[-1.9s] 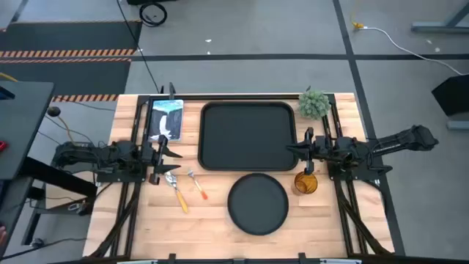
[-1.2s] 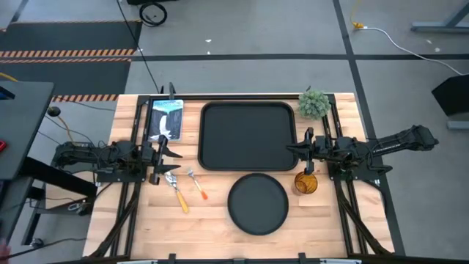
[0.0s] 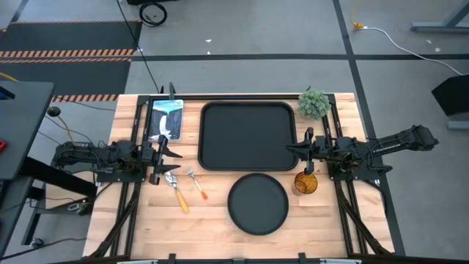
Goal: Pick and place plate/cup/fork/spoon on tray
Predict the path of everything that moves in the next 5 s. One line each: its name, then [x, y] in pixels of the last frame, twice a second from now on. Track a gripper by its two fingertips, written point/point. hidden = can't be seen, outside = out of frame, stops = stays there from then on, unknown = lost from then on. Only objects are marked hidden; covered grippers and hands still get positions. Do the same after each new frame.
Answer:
amber glass cup: [305, 183] [305, 183] [305, 183] [305, 183] [305, 183] [305, 183] [305, 183] [303, 181] [301, 178] [299, 176] [294, 154]
robot's right gripper: [286, 147]/[286, 146] [286, 146]/[286, 145] [294, 149]/[293, 148] [292, 163]/[292, 163] [305, 170]/[305, 170] [305, 173]/[305, 168] [306, 176]/[305, 169] [306, 176]/[305, 171] [306, 174]/[306, 173] [299, 165]/[299, 165] [285, 141]/[285, 140]

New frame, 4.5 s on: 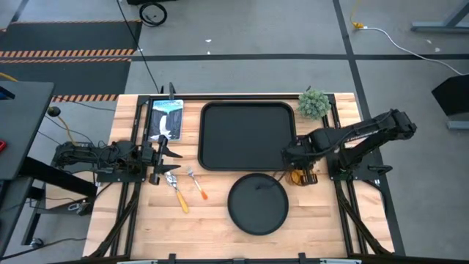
amber glass cup: [299, 176] [294, 154] [289, 132] [284, 111] stops
robot's right gripper: [299, 165]/[299, 165] [285, 141]/[285, 140] [284, 114]/[284, 114] [287, 104]/[287, 103] [286, 102]/[287, 101] [286, 98]/[289, 95] [267, 110]/[269, 105] [260, 155]/[260, 149] [268, 173]/[269, 167] [280, 181]/[283, 176] [281, 188]/[284, 183]

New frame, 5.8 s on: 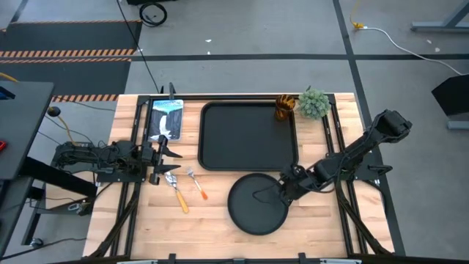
round black plate: [258, 204] [258, 204] [267, 214] [267, 193] [268, 173] [270, 148] [270, 143] stops
robot's left gripper: [182, 158]/[180, 166] [182, 158]/[180, 166] [182, 158]/[180, 166] [182, 158]/[180, 166] [182, 158]/[180, 166] [182, 158]/[180, 166] [182, 158]/[180, 166] [182, 158]/[180, 166] [181, 157]/[179, 165] [170, 147]/[164, 152] [171, 143]/[166, 148]
robot's right gripper: [279, 191]/[283, 186] [281, 189]/[283, 187] [282, 189]/[282, 189] [280, 191]/[280, 191] [285, 163]/[285, 163] [297, 137]/[297, 137] [297, 136]/[298, 136] [295, 138]/[298, 137] [280, 145]/[282, 142] [275, 160]/[277, 156] [273, 162]/[274, 157]

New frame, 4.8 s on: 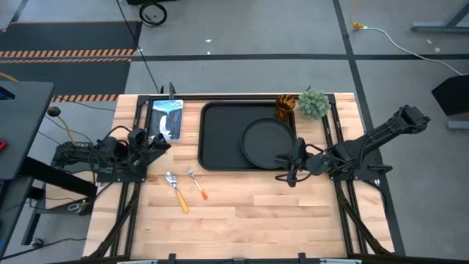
fork with orange handle: [197, 183] [197, 183] [197, 183] [197, 183] hidden [197, 183] [197, 183] [197, 183] [180, 188] [199, 168] [220, 148]
robot's left gripper: [170, 146]/[165, 150] [186, 154]/[186, 157] [191, 179]/[196, 180] [196, 188]/[203, 190] [195, 186]/[202, 185] [190, 180]/[197, 178] [193, 181]/[200, 179] [194, 182]/[196, 182] [183, 183]/[184, 183] [199, 159]/[199, 159] [226, 137]/[227, 137]
robot's right gripper: [274, 161]/[276, 157] [272, 162]/[274, 158] [272, 160]/[274, 155] [272, 173]/[273, 169] [276, 186]/[276, 181] [278, 191]/[277, 186] [280, 195]/[278, 190] stops

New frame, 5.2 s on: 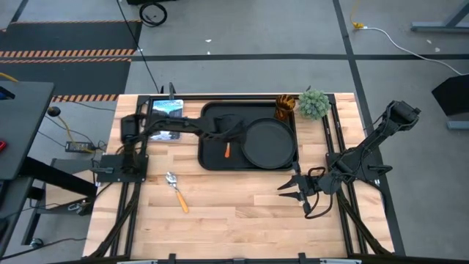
spoon with yellow handle: [177, 192] [177, 192] [177, 192] [177, 192] hidden hidden hidden hidden [178, 193] hidden [210, 158]
robot's left gripper: [230, 136]/[230, 136] [227, 138]/[229, 138] [224, 141]/[228, 141] [196, 176]/[198, 177] [176, 190]/[176, 190] [169, 198]/[171, 197] [173, 193]/[182, 191] [177, 193]/[182, 192] [178, 192]/[181, 191] [189, 180]/[192, 180] [214, 157]/[217, 157]

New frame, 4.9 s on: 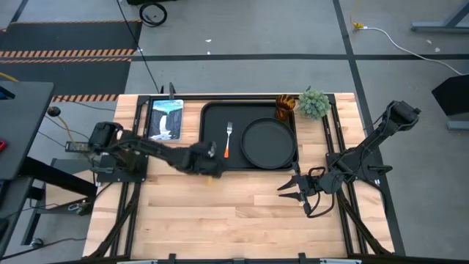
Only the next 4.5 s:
spoon with yellow handle: [209, 164] [216, 135] [217, 138] stops
robot's left gripper: [210, 163]/[213, 163] [217, 134]/[219, 134] [216, 138]/[220, 138] [215, 135]/[221, 137] [218, 137]/[224, 142] [212, 135]/[218, 139] [220, 122]/[226, 128] [238, 141]/[240, 150] [239, 146]/[241, 154] [236, 143]/[237, 150]
robot's right gripper: [279, 196]/[278, 190] [279, 196]/[278, 190] [279, 196]/[278, 191] [281, 195]/[280, 190] [281, 181]/[281, 179] [287, 175]/[287, 175] stops

